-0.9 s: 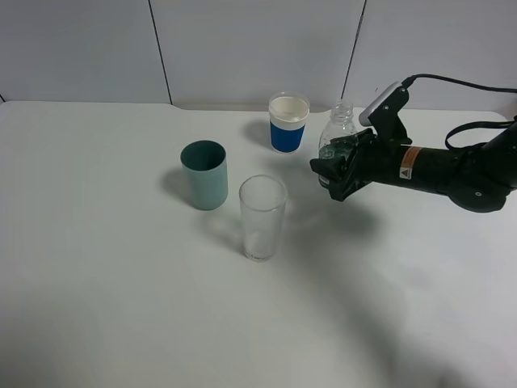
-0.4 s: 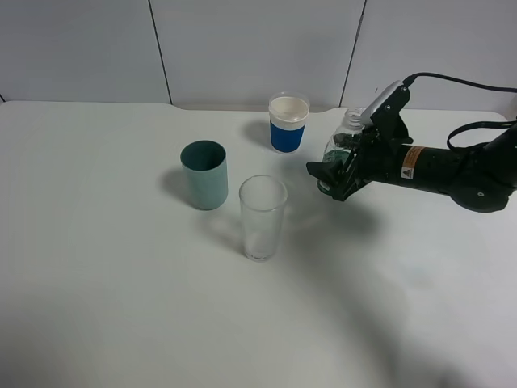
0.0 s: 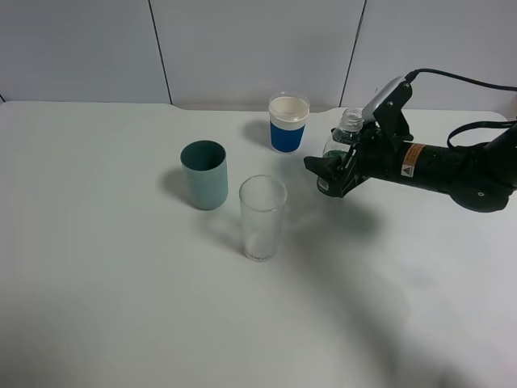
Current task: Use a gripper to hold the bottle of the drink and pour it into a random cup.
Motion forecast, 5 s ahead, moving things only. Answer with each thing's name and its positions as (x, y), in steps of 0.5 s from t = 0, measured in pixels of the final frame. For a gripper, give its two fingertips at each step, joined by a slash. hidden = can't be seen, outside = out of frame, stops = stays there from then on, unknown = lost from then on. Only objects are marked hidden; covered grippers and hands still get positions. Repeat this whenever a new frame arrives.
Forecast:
black robot gripper: (305, 162)/(333, 131) (313, 138)/(342, 108) (361, 78)/(377, 62) (430, 20)/(441, 10) outside outside outside outside outside outside outside

